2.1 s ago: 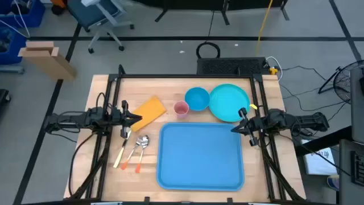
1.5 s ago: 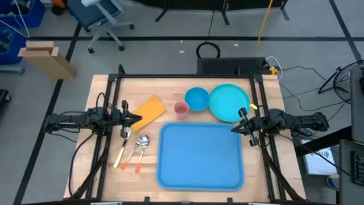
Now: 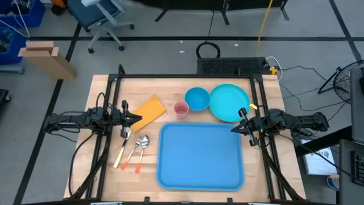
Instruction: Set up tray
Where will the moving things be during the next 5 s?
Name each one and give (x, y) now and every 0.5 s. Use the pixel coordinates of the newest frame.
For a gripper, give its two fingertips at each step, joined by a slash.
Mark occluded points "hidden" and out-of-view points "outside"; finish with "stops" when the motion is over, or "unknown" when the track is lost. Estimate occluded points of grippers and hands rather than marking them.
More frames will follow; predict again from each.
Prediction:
teal plate: (229, 102) (229, 102) (229, 102) (229, 102) (229, 102) (229, 102) (229, 102) (229, 102) (229, 102) (228, 100) (227, 94)
robot's right gripper: (232, 131)/(232, 131) (232, 131)/(232, 131) (232, 131)/(232, 131) (232, 126)/(232, 126) (233, 97)/(233, 97) (238, 84)/(238, 84) (238, 83)/(244, 77) (234, 90)/(240, 84) (237, 94)/(243, 89) (239, 93)/(241, 90) (241, 89)/(241, 89)

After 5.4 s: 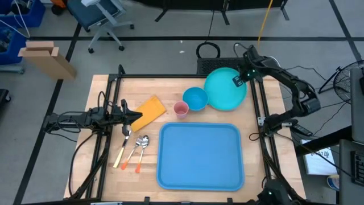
teal plate: (225, 89) (219, 80) (215, 93) (221, 135) (224, 154) (220, 158) stops
robot's left gripper: (143, 114)/(143, 115) (143, 114)/(143, 115) (143, 114)/(143, 115) (143, 114)/(143, 115) (143, 114)/(143, 115) (143, 114)/(143, 115) (143, 114)/(143, 115) (143, 114)/(143, 116) (143, 115)/(143, 116) (143, 116)/(143, 117) (144, 99)/(144, 100)
robot's right gripper: (241, 78)/(241, 78) (244, 63)/(244, 63) (229, 80)/(229, 80) (229, 115)/(229, 115) (226, 131)/(226, 131) (219, 136)/(219, 136) (218, 136)/(218, 133) (214, 133)/(214, 129) (223, 130)/(223, 130) (226, 125)/(226, 125) (227, 128)/(227, 128)

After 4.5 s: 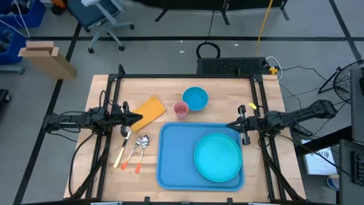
blue bowl: (195, 99) (195, 99) (195, 99) (195, 99) (195, 99) (195, 99) (195, 98) (193, 94) (191, 91) (189, 91) (189, 108)
robot's left gripper: (143, 116)/(143, 117) (144, 99)/(144, 100) (191, 93)/(191, 95) (199, 96)/(200, 108) (202, 99)/(203, 111) (200, 101)/(202, 111) (201, 104)/(202, 111) (203, 108)/(203, 108) (206, 101)/(206, 101) (181, 107)/(181, 108) (161, 121)/(161, 122)

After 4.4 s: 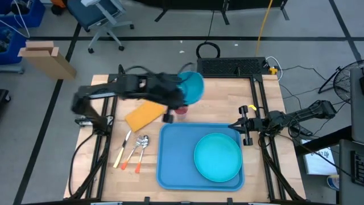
blue bowl: (189, 88) (189, 105) (189, 122) (191, 137) (202, 142) (212, 146) (217, 149) (217, 150) stops
robot's left gripper: (188, 104)/(188, 104) (163, 118)/(163, 119) (173, 137)/(173, 137) (192, 152)/(192, 152) (203, 163)/(203, 164) (212, 161)/(212, 161) (211, 165)/(211, 165) (210, 164)/(210, 164) (210, 165)/(209, 165) (212, 162)/(208, 167) (202, 144)/(196, 152)
robot's right gripper: (228, 127)/(228, 127) (228, 128)/(228, 128) (227, 125)/(227, 125) (228, 113)/(228, 113) (230, 107)/(230, 107) stops

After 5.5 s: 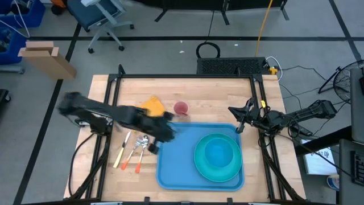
pink cup: (181, 109) (181, 109) (181, 109) (181, 109) (181, 109) (181, 109) (181, 109) hidden hidden (187, 130) hidden
robot's left gripper: (174, 137)/(174, 137) (153, 120)/(153, 120) (150, 120)/(150, 120) (149, 114)/(149, 115) stops
robot's right gripper: (228, 109)/(228, 109) (227, 112)/(227, 112) (227, 113)/(227, 113) (215, 106)/(215, 106) (188, 110)/(188, 106) (182, 120)/(180, 112) (182, 117)/(180, 110) (182, 118)/(181, 114) (183, 113)/(183, 113) (190, 135)/(190, 135) (193, 144)/(193, 144)

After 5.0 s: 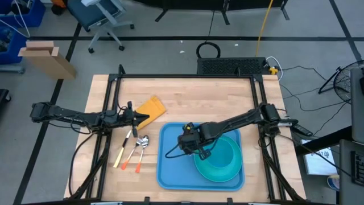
robot's left gripper: (149, 116)/(150, 117) (149, 116)/(150, 117) (149, 116)/(150, 117) (149, 116)/(150, 117) (149, 116)/(150, 117) (149, 116)/(150, 117) (149, 116)/(150, 117) (149, 117)/(150, 118) (149, 117)/(150, 118) (149, 115)/(150, 116) (151, 107)/(151, 108)
robot's right gripper: (193, 144)/(193, 144) (196, 143)/(196, 143) (198, 143)/(198, 143) (194, 146)/(194, 146) (193, 145)/(193, 145) (194, 147)/(192, 144) (195, 145)/(192, 139) (194, 127)/(192, 122) (213, 129)/(213, 129) (221, 122)/(221, 122) (221, 116)/(221, 116)

